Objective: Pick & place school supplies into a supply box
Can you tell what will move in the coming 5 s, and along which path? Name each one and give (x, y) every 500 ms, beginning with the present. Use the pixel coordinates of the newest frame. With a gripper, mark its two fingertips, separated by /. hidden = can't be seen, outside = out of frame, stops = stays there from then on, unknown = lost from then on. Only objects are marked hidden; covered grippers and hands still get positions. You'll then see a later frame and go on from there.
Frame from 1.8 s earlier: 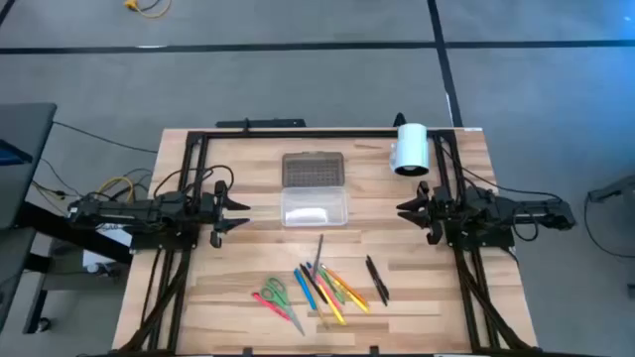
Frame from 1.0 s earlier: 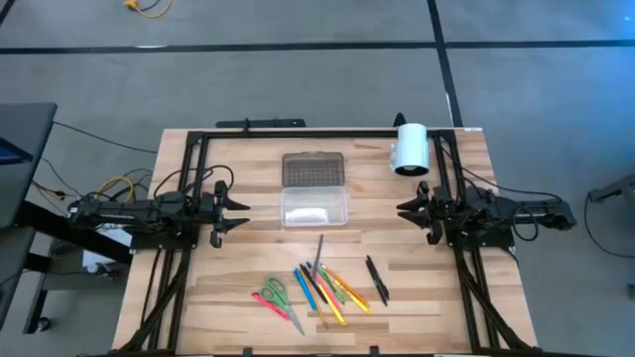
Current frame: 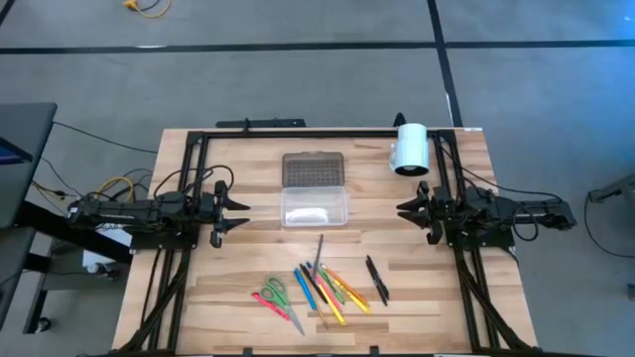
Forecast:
robot's left gripper: (250, 210)/(250, 220) (250, 210)/(250, 220) (250, 208)/(249, 217) (251, 212)/(249, 215) (251, 210)/(249, 214) (249, 198)/(249, 201) (236, 183)/(233, 188) (230, 185)/(225, 191) (239, 191)/(235, 197) (246, 199)/(244, 205) (247, 203)/(245, 209)
robot's right gripper: (397, 214)/(396, 208) (397, 214)/(396, 208) (397, 214)/(396, 208) (403, 205)/(402, 199) (421, 183)/(418, 179) (421, 178)/(418, 174) (423, 182)/(420, 178) (409, 175)/(407, 170) (369, 206)/(370, 201) (366, 250)/(370, 246) (377, 278)/(382, 275)

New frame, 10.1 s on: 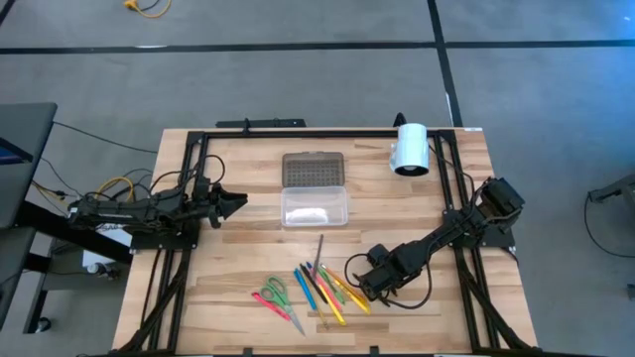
robot's left gripper: (247, 196)/(247, 200) (247, 196)/(247, 200) (247, 196)/(247, 200) (247, 195)/(247, 199) (247, 195)/(247, 199) (247, 195)/(247, 199) (246, 193)/(247, 197) (246, 193)/(247, 196) (246, 192)/(247, 196) (248, 208)/(246, 212) (247, 228)/(243, 234)
robot's right gripper: (385, 281)/(387, 280) (382, 277)/(383, 276) (374, 272)/(375, 271) (357, 253)/(358, 251) (335, 209)/(335, 207) (330, 195)/(331, 194) (316, 198)/(317, 197) (320, 208)/(321, 206) (319, 210)/(323, 203) (341, 226)/(344, 218) (361, 256)/(365, 250)

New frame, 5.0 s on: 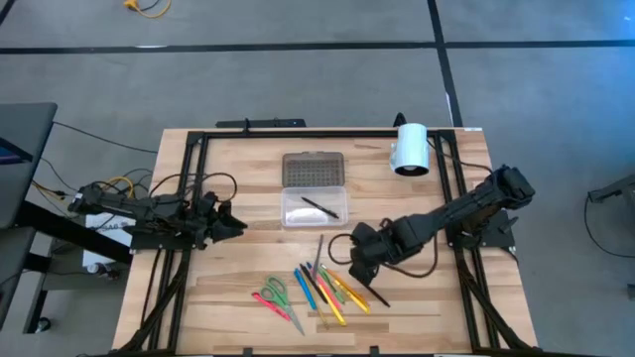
green scissors: (282, 301) (282, 301) (282, 301) (282, 301) (282, 301) (282, 302) (282, 303) (283, 302) (284, 295) (285, 288) (284, 279)
robot's left gripper: (247, 228)/(243, 234) (247, 208)/(242, 217) (283, 238)/(281, 249) (275, 276)/(273, 286) (270, 285)/(269, 296) (274, 286)/(270, 297) (279, 281)/(274, 291) (280, 284)/(275, 293) (276, 279)/(271, 288) (272, 265)/(268, 274) (264, 256)/(262, 266)
robot's right gripper: (361, 256)/(365, 250) (360, 251)/(365, 244) (371, 250)/(375, 243) (387, 261)/(391, 254) (393, 266)/(397, 259) stops

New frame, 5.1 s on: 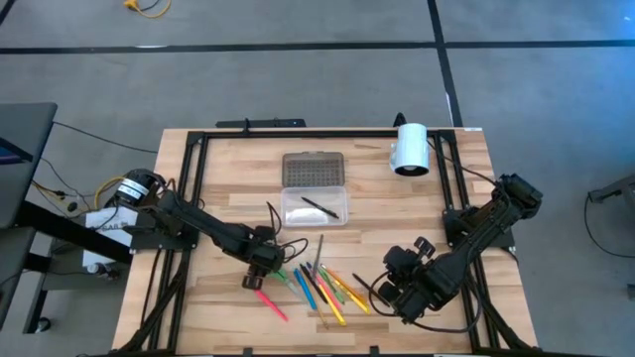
green scissors: (284, 278) (283, 277) (284, 276) (281, 274) (279, 273) (281, 274) (290, 273) (305, 241) (308, 221) (311, 201) (311, 203)
robot's left gripper: (263, 256)/(261, 265) (261, 257)/(260, 264) (261, 258)/(259, 263) (261, 258)/(259, 263) (258, 258)/(257, 263) (263, 258)/(261, 263) (271, 257)/(270, 263) (287, 229)/(287, 234) (301, 200)/(301, 205) (297, 192)/(298, 197) (297, 193)/(297, 198)

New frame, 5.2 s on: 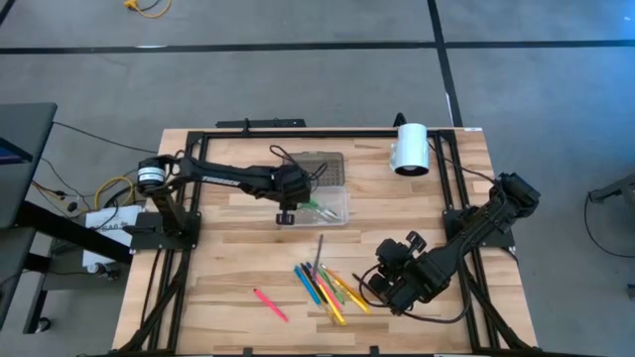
robot's left gripper: (297, 197)/(297, 201) (295, 192)/(294, 199) (295, 191)/(294, 201) (296, 208)/(295, 220) (283, 215)/(284, 228) (276, 216)/(278, 228) (264, 214)/(268, 226) (254, 208)/(258, 220) (252, 204)/(257, 216) stops
robot's right gripper: (380, 260)/(386, 253) (380, 260)/(386, 254) (380, 266)/(385, 259) (377, 298)/(381, 291) (374, 296)/(378, 289) (373, 295)/(376, 288) (376, 286)/(379, 282) (377, 280)/(378, 279) stops

